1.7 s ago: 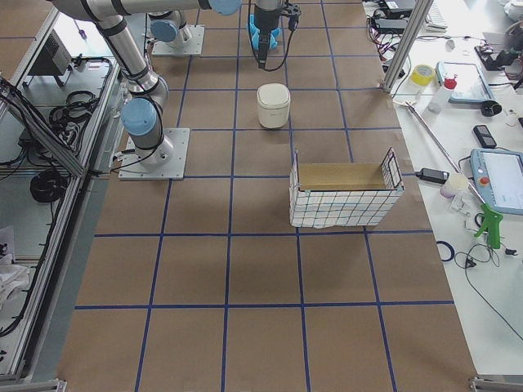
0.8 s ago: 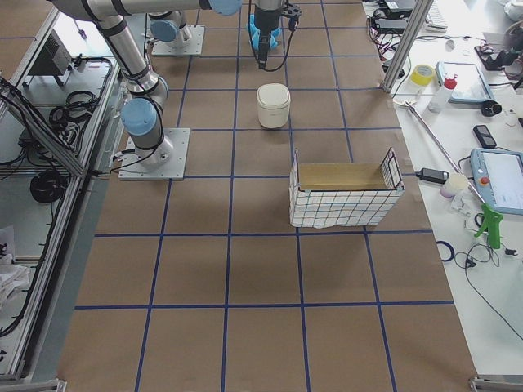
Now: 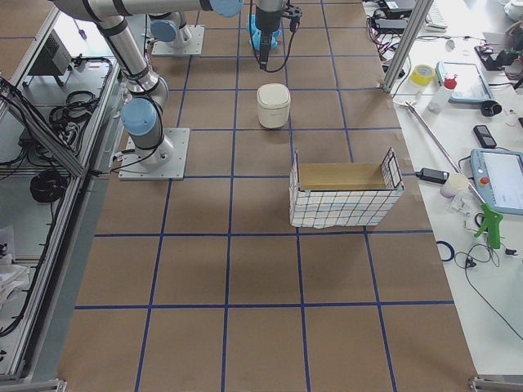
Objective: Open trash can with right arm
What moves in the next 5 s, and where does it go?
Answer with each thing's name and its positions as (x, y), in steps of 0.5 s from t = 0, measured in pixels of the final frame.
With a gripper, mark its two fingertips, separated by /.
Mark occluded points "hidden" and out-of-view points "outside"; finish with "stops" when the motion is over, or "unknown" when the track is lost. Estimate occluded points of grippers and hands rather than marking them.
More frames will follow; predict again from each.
robot's right gripper: (266, 53)/(263, 70) (266, 55)/(264, 71) (266, 55)/(263, 71) (266, 53)/(264, 70) (266, 53)/(264, 69) (266, 53)/(264, 69) (269, 55)/(267, 70) (271, 65)/(270, 70) (273, 75)/(273, 75) (275, 85)/(275, 85) (274, 91)/(274, 91)

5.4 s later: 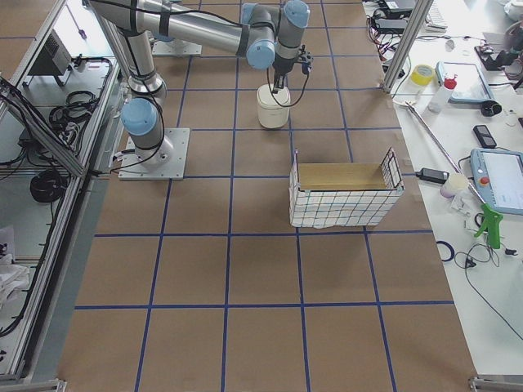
robot's right gripper: (275, 93)/(275, 94) (273, 98)/(273, 98) (273, 100)/(273, 100) (273, 101)/(273, 101) (273, 101)/(273, 101) (273, 101)/(273, 101) (280, 90)/(280, 93) (287, 69)/(287, 84) (280, 61)/(280, 77) (278, 54)/(277, 71) (277, 55)/(276, 72)

